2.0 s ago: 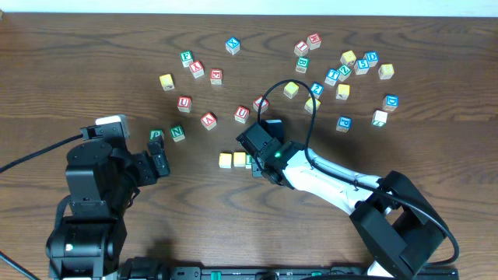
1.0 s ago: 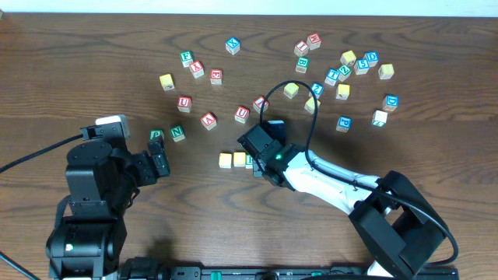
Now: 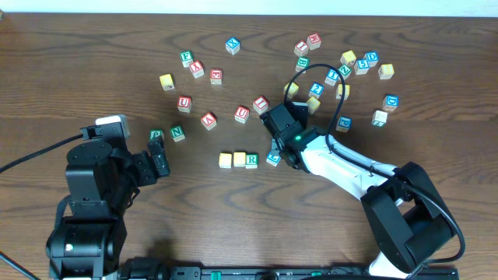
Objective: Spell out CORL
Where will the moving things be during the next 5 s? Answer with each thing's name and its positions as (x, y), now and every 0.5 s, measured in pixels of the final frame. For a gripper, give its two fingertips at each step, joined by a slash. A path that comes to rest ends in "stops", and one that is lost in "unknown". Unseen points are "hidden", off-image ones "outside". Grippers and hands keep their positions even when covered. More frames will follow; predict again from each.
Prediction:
robot's right gripper: (284, 140)/(298, 141) (277, 148)/(290, 148) (278, 147)/(292, 147) (291, 165)/(304, 166) (290, 169)/(290, 169) (278, 165)/(278, 165) (279, 164)/(279, 164) (275, 168)/(275, 168) (275, 165)/(275, 165) (273, 162)/(273, 162) (272, 161)/(272, 161)

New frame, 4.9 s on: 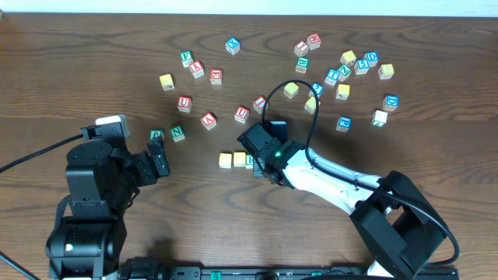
robot's left gripper: (115, 145)/(160, 139) (115, 145)/(160, 139) (115, 145)/(160, 139) (114, 144)/(160, 138) (125, 135)/(160, 132) (182, 132)/(201, 132) (206, 133)/(208, 133) (221, 141)/(222, 142) (228, 141)/(229, 141) (234, 143)/(235, 143) (239, 149)/(240, 150)
robot's right gripper: (272, 162)/(272, 162) (272, 161)/(272, 161) (291, 156)/(291, 156) (307, 139)/(307, 139) stops

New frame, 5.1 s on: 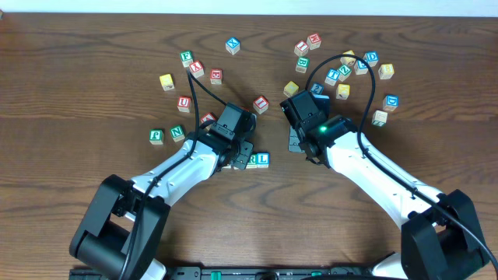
robot's left gripper: (239, 149)/(240, 150) (238, 149)/(239, 150) (241, 151)/(242, 151) (235, 145)/(236, 145) (229, 145)/(230, 145) (228, 163)/(229, 163) (236, 169)/(237, 170) (237, 172)/(238, 173) (237, 175)/(238, 176) (240, 173)/(241, 174) (241, 172)/(242, 172)
robot's right gripper: (309, 137)/(309, 137) (309, 137)/(309, 137) (309, 137)/(309, 137) (309, 137)/(309, 137) (310, 138)/(310, 138) (311, 139)/(311, 139) (312, 138)/(312, 138) (331, 135)/(331, 135) stops

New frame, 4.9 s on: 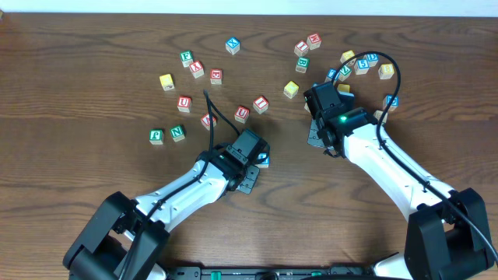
robot's left gripper: (241, 173)/(242, 173) (240, 170)/(241, 171) (236, 175)/(237, 176) (225, 157)/(226, 158) (207, 153)/(208, 154) (213, 155)/(214, 156) (218, 158)/(219, 158) (219, 158)/(220, 159) (218, 157)/(219, 158) (213, 138)/(214, 139) (229, 142)/(230, 143)

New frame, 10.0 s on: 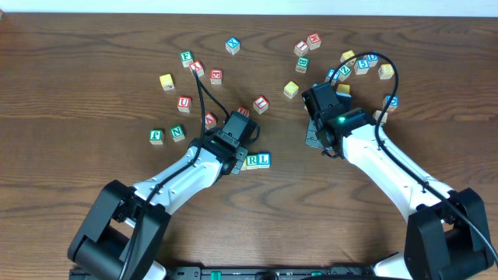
robot's left gripper: (224, 151)/(225, 151) (214, 146)/(215, 146) (203, 156)/(204, 156) (208, 160)/(209, 160) (218, 163)/(219, 163) (220, 163)/(221, 163) (219, 163)/(221, 163) (204, 161)/(205, 161) (203, 157)/(204, 157) (173, 127)/(174, 127) (145, 127)/(178, 126)
robot's right gripper: (327, 135)/(327, 135) (327, 136)/(327, 136) (327, 136)/(327, 136) (327, 136)/(327, 136) (327, 136)/(327, 136) (327, 136)/(327, 136) (327, 136)/(327, 136) (330, 135)/(330, 135) (331, 134)/(331, 134) (338, 125)/(338, 125) (354, 124)/(401, 131)

